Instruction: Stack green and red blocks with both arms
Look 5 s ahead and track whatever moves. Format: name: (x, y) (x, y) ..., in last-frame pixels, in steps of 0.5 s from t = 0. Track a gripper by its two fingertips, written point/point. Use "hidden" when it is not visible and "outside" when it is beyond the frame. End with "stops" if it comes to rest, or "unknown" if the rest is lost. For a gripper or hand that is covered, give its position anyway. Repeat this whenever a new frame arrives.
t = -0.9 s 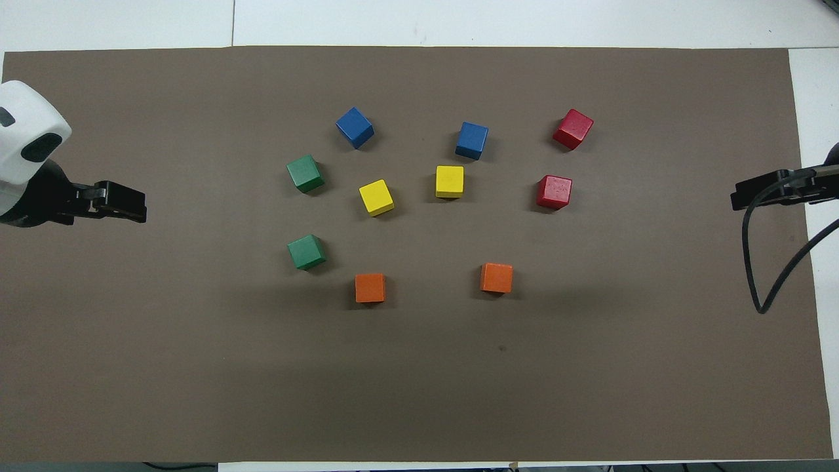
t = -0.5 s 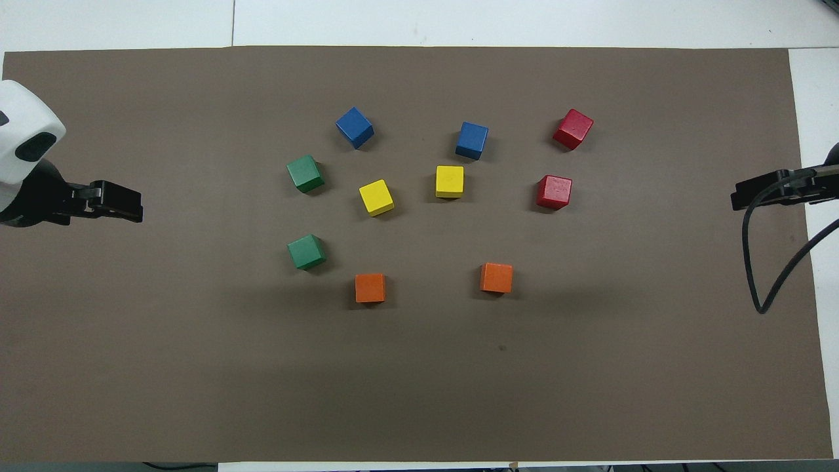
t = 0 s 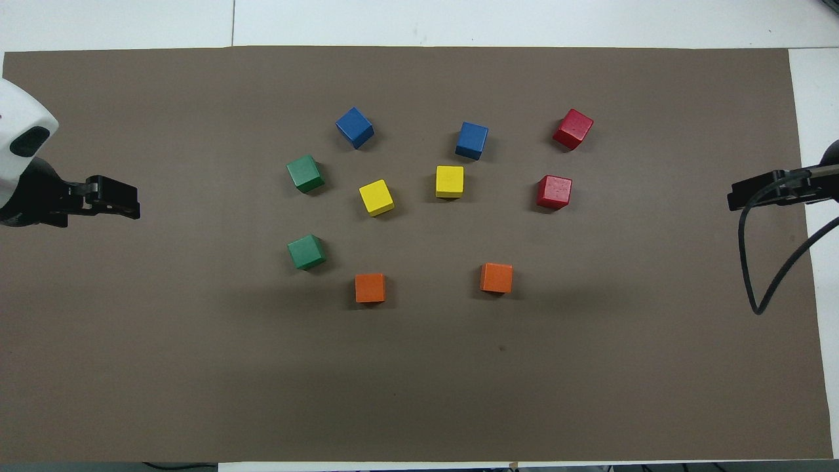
green block: (307, 252) (307, 252) (307, 252) (308, 253) (284, 245) (223, 224) (185, 208) (170, 202) stops
red block: (553, 191) (553, 191) (553, 191) (553, 191) (553, 191) (554, 191) (559, 191) (607, 186) (647, 181) (655, 181) (655, 181)
robot's left gripper: (134, 202)/(67, 213) (242, 200)/(187, 216) (302, 216)/(257, 237) (331, 233)/(290, 253) (320, 249)/(296, 259) (198, 216)/(171, 222) (188, 202)/(162, 204) (189, 199)/(152, 201) (227, 150)/(181, 165) (317, 147)/(276, 167) (328, 163)/(288, 182)
robot's right gripper: (803, 196)/(731, 200) (658, 201)/(600, 192) (602, 195)/(554, 181) (587, 195)/(541, 181) (581, 196)/(537, 183) (569, 204)/(535, 194) (569, 201)/(544, 194) (646, 190)/(619, 188) (667, 191)/(640, 189) (676, 184)/(632, 182) (636, 148)/(586, 141)

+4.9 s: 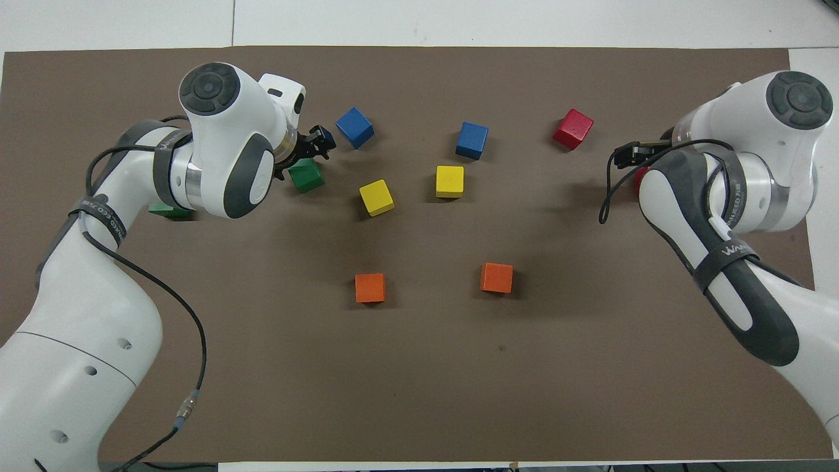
green block: (304, 173) (302, 179) (247, 178) (166, 190) (142, 199) (151, 197) (156, 197) (158, 198) stops
robot's left gripper: (325, 158)/(285, 177) (323, 168)/(292, 183) (286, 170)/(261, 182) (161, 196)/(131, 201) (163, 201)/(134, 204) (167, 200)/(140, 201) (170, 200)/(142, 201) (178, 200)/(131, 202) (172, 198)/(124, 199) (179, 204)/(132, 205) (180, 202)/(137, 205)
robot's right gripper: (655, 155)/(606, 151) (622, 148)/(576, 136) (614, 133)/(570, 117) (597, 122)/(555, 105) (586, 122)/(559, 110) (570, 124)/(566, 121) (570, 123)/(566, 121) (593, 115)/(575, 110) (628, 98)/(577, 88) (589, 107)/(533, 104) (593, 114)/(537, 111)

